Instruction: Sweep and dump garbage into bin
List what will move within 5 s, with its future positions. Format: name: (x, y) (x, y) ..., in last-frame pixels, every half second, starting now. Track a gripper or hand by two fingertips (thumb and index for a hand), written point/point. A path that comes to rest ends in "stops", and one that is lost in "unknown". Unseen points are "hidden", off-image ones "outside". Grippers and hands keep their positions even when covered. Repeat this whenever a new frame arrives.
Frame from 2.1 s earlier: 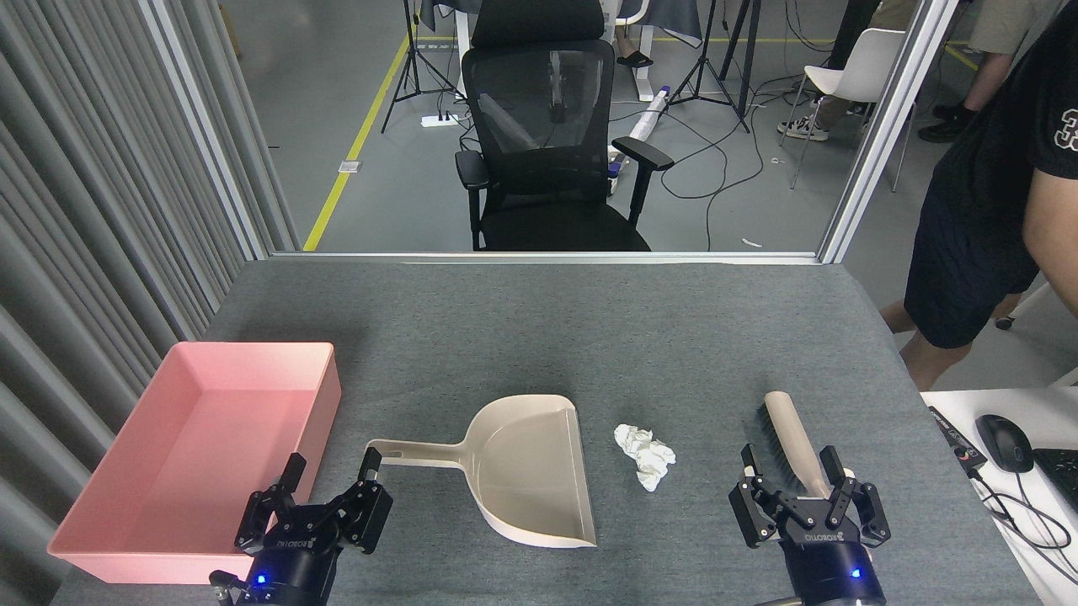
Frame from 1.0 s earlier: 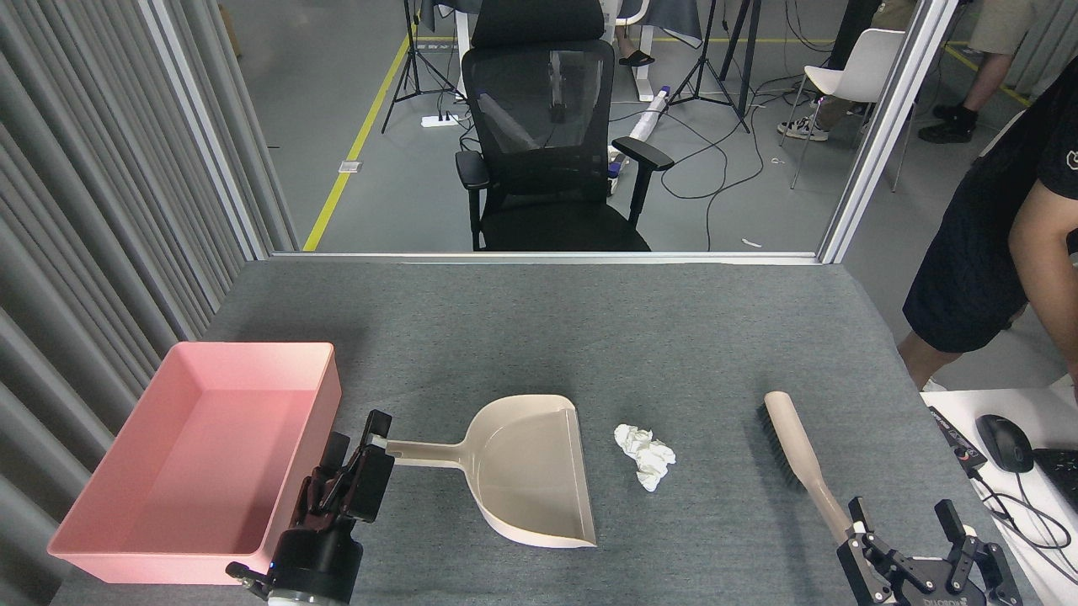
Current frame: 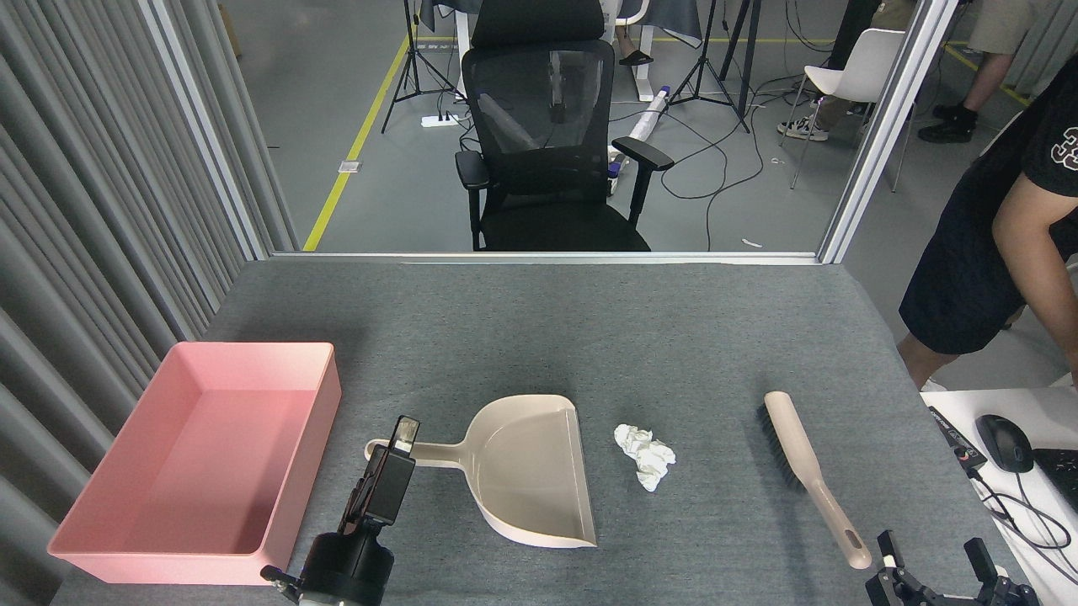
human hand: outside outside outside (1054, 298)/(1066, 308) (1016, 320)/(1026, 335) outside outside outside outside outside outside
robot's left gripper: (397, 452)/(417, 425) (398, 482)/(408, 447) (399, 491)/(409, 455) (401, 491)/(411, 454) (401, 490)/(411, 454) (399, 491)/(409, 454) (398, 491)/(408, 454) stops
robot's right gripper: (967, 535)/(887, 529) (923, 527)/(848, 524) (899, 533)/(826, 530) (882, 534)/(810, 530) (872, 528)/(801, 525) (868, 518)/(797, 517) (863, 515)/(801, 514) (859, 521)/(801, 520) (859, 516)/(801, 515) (852, 512)/(801, 511) (847, 511)/(803, 511)

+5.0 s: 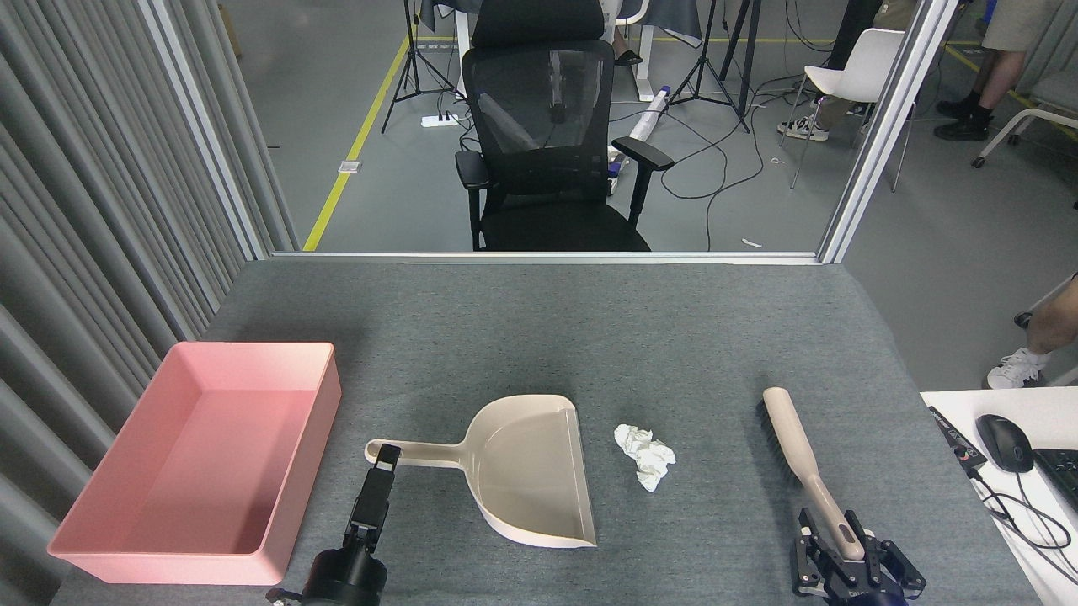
beige hand brush: (805, 465) (803, 467) (798, 465) (789, 462) (785, 465) (785, 465) (785, 465) (785, 465) (784, 465) (758, 462) (708, 465)
robot's left gripper: (390, 490)/(400, 453) (390, 490)/(399, 453) (396, 489)/(405, 454) (403, 501)/(413, 465) (414, 479)/(425, 442) (409, 470)/(419, 432) (415, 465)/(422, 434) (416, 458)/(420, 440) (418, 448)/(419, 444) (422, 445)/(423, 443) (435, 448)/(436, 446)
robot's right gripper: (846, 511)/(804, 511) (838, 511)/(809, 510) (820, 512)/(820, 512) (810, 510)/(810, 510) (807, 513)/(807, 513) (808, 513)/(808, 513) (808, 512)/(808, 512) (808, 511)/(808, 511) (808, 511)/(808, 511) (788, 508)/(788, 508) (731, 511)/(731, 511)

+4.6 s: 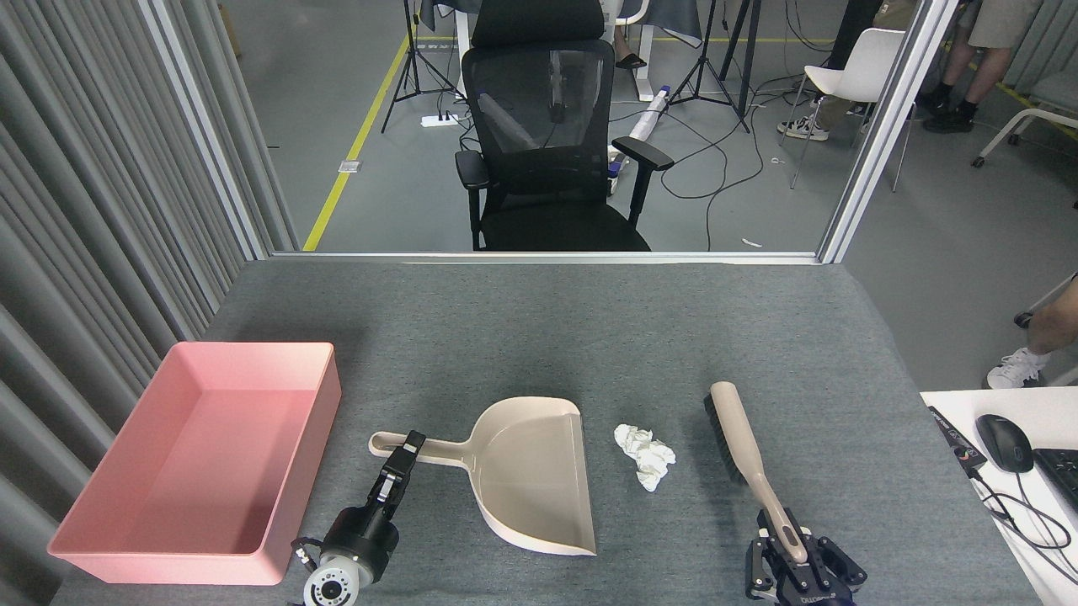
beige dustpan: (514, 470) (517, 471) (515, 470) (510, 461) (482, 419) (398, 378) (231, 360) (135, 378) (98, 396) (76, 399) (78, 361)
beige hand brush: (748, 461) (691, 466) (666, 447) (671, 434) (761, 441) (760, 446) (755, 441) (752, 443) stops
crumpled white paper: (635, 443) (633, 441) (568, 441) (511, 433) (484, 394) (402, 353) (241, 337) (150, 356) (128, 376) (150, 395) (254, 417)
crumpled white paper: (653, 466) (652, 466) (570, 482) (502, 486) (475, 446) (392, 404) (225, 391) (140, 407) (131, 438) (161, 460) (252, 461)
robot's left gripper: (426, 446)/(427, 444) (436, 449)/(437, 446) (436, 448)/(437, 446) (423, 442)/(424, 440) (403, 407)/(404, 405) (297, 372)/(297, 369) (92, 353)/(91, 350) (22, 391)/(22, 387) outside outside outside
robot's right gripper: (770, 508)/(770, 508) (712, 512)/(712, 512) (582, 504)/(582, 504) (720, 484)/(720, 484) (782, 492)/(782, 492) (782, 495)/(782, 495) (773, 490)/(773, 490) stops

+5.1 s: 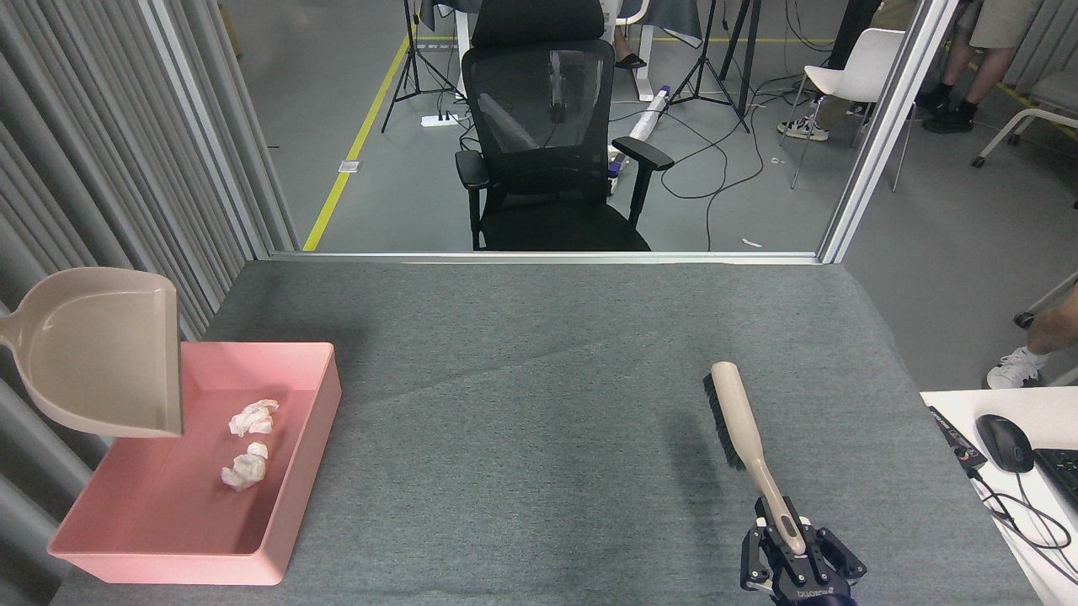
beige dustpan: (78, 347) (321, 348) (508, 463) (514, 463) (504, 463) stops
beige hand brush: (746, 448) (748, 444) (741, 446) (739, 449) (717, 458) (704, 464) (698, 470) stops
robot's left gripper: outside (238, 340)/(238, 337) (424, 426)/(425, 423) (427, 437)/(428, 433) (412, 453)/(422, 418) (402, 485)/(415, 445) (395, 510)/(409, 470) (366, 526)/(397, 497) (335, 489)/(397, 485) (263, 437)/(332, 430) (252, 456)/(327, 459)
robot's right gripper: (770, 496)/(770, 496) (771, 495)/(771, 495) (766, 497)/(766, 497) (765, 497)/(765, 497) (743, 507)/(743, 507) (750, 511)/(712, 515) (761, 510)/(697, 517) (765, 482)/(698, 489) (734, 410)/(663, 418) (724, 398)/(654, 404) (731, 401)/(661, 405)

